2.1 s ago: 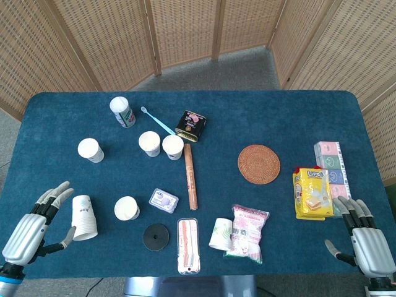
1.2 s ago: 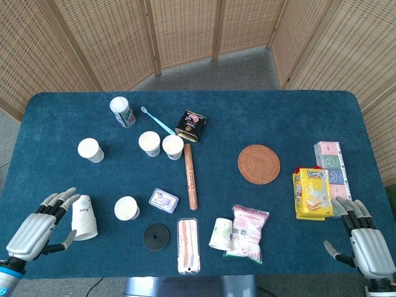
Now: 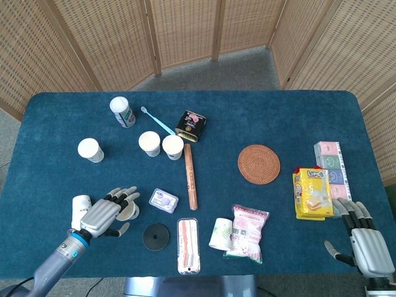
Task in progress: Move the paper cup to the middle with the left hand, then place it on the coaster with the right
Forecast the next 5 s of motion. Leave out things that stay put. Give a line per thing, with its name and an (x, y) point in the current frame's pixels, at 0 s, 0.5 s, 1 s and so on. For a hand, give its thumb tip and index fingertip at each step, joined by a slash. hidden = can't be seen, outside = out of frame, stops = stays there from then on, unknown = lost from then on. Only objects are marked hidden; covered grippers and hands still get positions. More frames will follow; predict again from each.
white paper cup: (127, 209) (127, 208) (135, 203) (165, 185) (201, 183) (224, 183) (235, 183) stops
left robot hand: (129, 223)/(140, 194) (131, 221)/(142, 197) (140, 211)/(149, 197) (171, 193)/(180, 178) (207, 190)/(215, 176) (227, 190)/(236, 177) (236, 190)/(247, 174) (228, 187)/(243, 161) (179, 179)/(192, 148) (90, 195)/(92, 158) (64, 201)/(62, 164)
right robot hand: (325, 241)/(334, 200) (327, 242)/(335, 200) (326, 243)/(333, 201) (323, 248)/(327, 206) (328, 254)/(335, 212) (338, 257)/(347, 215) (346, 257)/(357, 214) (342, 252)/(353, 210) (316, 240)/(318, 198) (276, 226)/(269, 186) (242, 214)/(230, 177)

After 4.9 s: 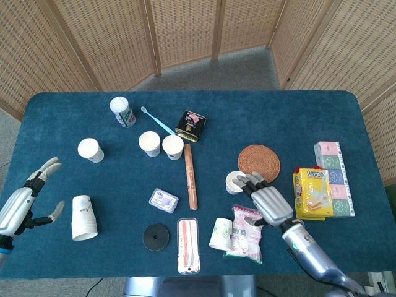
white paper cup: (237, 183) (237, 183) (237, 183) (237, 183) (237, 184) (237, 173) (248, 162) (260, 159) stops
left robot hand: (63, 202)/(61, 164) (67, 200)/(67, 163) (64, 200)/(62, 164) (65, 203)/(64, 167) (67, 205)/(66, 169) (67, 207)/(65, 169) (68, 209)/(67, 171) (70, 210)/(68, 172) (70, 210)/(69, 173) (69, 210)/(67, 172) (65, 211)/(62, 174)
right robot hand: (245, 218)/(233, 180) (230, 200)/(217, 166) (233, 198)/(222, 165) (234, 194)/(226, 172) (235, 194)/(228, 175) (235, 183)/(228, 164) (246, 170)/(240, 150) (259, 166)/(253, 145) (260, 167)/(254, 145) (258, 168)/(251, 141) (260, 168)/(257, 135)

